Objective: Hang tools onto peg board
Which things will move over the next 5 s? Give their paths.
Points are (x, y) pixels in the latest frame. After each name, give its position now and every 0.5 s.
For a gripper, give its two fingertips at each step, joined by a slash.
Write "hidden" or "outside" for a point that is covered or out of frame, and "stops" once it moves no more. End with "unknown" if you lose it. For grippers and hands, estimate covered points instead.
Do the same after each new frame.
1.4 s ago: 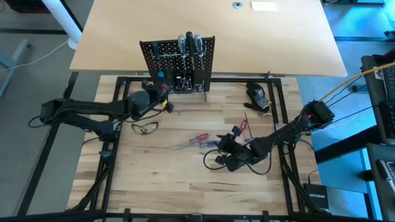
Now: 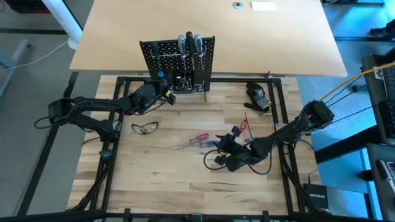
robot's left gripper: (169, 82)/(172, 83) (171, 86)/(174, 87) (171, 87)/(174, 89) (169, 87)/(174, 91) (164, 90)/(169, 95) (168, 97)/(172, 103) (168, 88)/(172, 93) (168, 89)/(172, 94) (175, 101)/(178, 108) (171, 89)/(175, 95) (174, 93)/(178, 99)

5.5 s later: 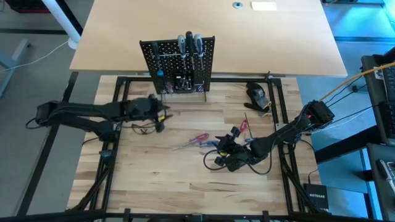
robot's left gripper: (170, 109)/(172, 116) (177, 134)/(178, 141) (182, 135)/(184, 142) (184, 137)/(185, 144) (183, 139)/(184, 145) (182, 140)/(183, 146) (181, 143)/(181, 143) (180, 136)/(180, 136) (183, 141)/(183, 142) (184, 141)/(184, 142) (188, 137)/(188, 138)
robot's right gripper: (213, 143)/(215, 137) (212, 143)/(215, 137) (212, 143)/(215, 137) (212, 143)/(215, 137) (212, 143)/(215, 137) (213, 143)/(215, 137) (212, 143)/(215, 138) (213, 145)/(216, 140) (209, 140)/(210, 138) (196, 132)/(197, 132) (190, 131)/(191, 131)

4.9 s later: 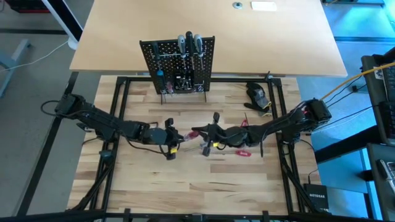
robot's right gripper: (192, 130)/(192, 130) (186, 132)/(186, 131) (201, 141)/(201, 141) (194, 143)/(195, 140) (184, 148)/(186, 140) (187, 147)/(188, 142) (186, 149)/(188, 141) (189, 143)/(190, 137) (184, 145)/(185, 138) (182, 142)/(183, 140) (185, 137)/(185, 137)

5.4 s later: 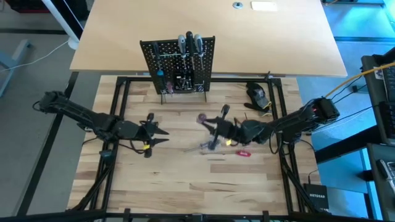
red clear-handled screwdriver: (202, 119) (208, 93) (212, 85) (205, 80) (201, 80) (202, 78) (201, 80) (201, 83) (200, 84) stops
robot's right gripper: (197, 120)/(197, 119) (204, 96)/(205, 95) (209, 87)/(209, 86) (203, 81)/(203, 81) (199, 81)/(200, 81) (200, 79)/(201, 79) (200, 83)/(201, 82) (200, 87)/(200, 86) (199, 89)/(200, 88) (201, 95)/(205, 91) (201, 104)/(204, 99)

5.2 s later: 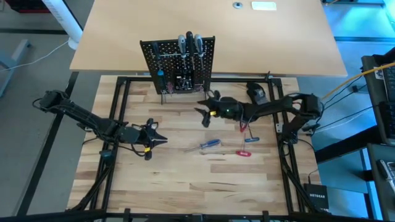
blue clear-handled screwdriver: (206, 145) (206, 145) (206, 145) (206, 145) (206, 145) (206, 145) (206, 145) (206, 145) (199, 147) (192, 149) (188, 148)
robot's left gripper: (167, 139)/(167, 141) (167, 139)/(167, 141) (167, 139)/(167, 141) (167, 140)/(167, 141) (177, 146)/(176, 153) (191, 144)/(192, 152) (191, 146)/(191, 152) (192, 148)/(192, 152) (190, 147)/(190, 147) (180, 149)/(180, 150) (174, 146)/(174, 147)
robot's right gripper: (195, 108)/(198, 102) (197, 91)/(201, 86) (195, 98)/(198, 93) (201, 124)/(203, 117) (212, 140)/(214, 134) (215, 139)/(217, 132) (215, 135)/(217, 129) (215, 135)/(217, 129) (215, 136)/(217, 130) (217, 145)/(218, 138) (201, 149)/(202, 141)

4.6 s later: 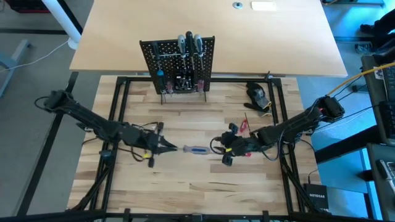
blue clear-handled screwdriver: (190, 149) (187, 148) (184, 147) (182, 145) (183, 142) (183, 142) (191, 128) (199, 107) (201, 84) stops
robot's left gripper: (177, 148)/(177, 149) (173, 146)/(173, 147) (172, 148)/(172, 148) (172, 146)/(172, 147) (173, 144)/(173, 144) (173, 144)/(173, 145) (175, 139)/(174, 145) (165, 136)/(165, 142) stops
robot's right gripper: (214, 147)/(216, 141) (200, 150)/(201, 141) (195, 150)/(195, 136) (195, 146)/(195, 132) (188, 154)/(187, 139) (187, 145)/(187, 137) (180, 139)/(181, 131) (200, 113)/(204, 107) (198, 91)/(201, 86) (195, 95)/(198, 91) (194, 90)/(197, 85)

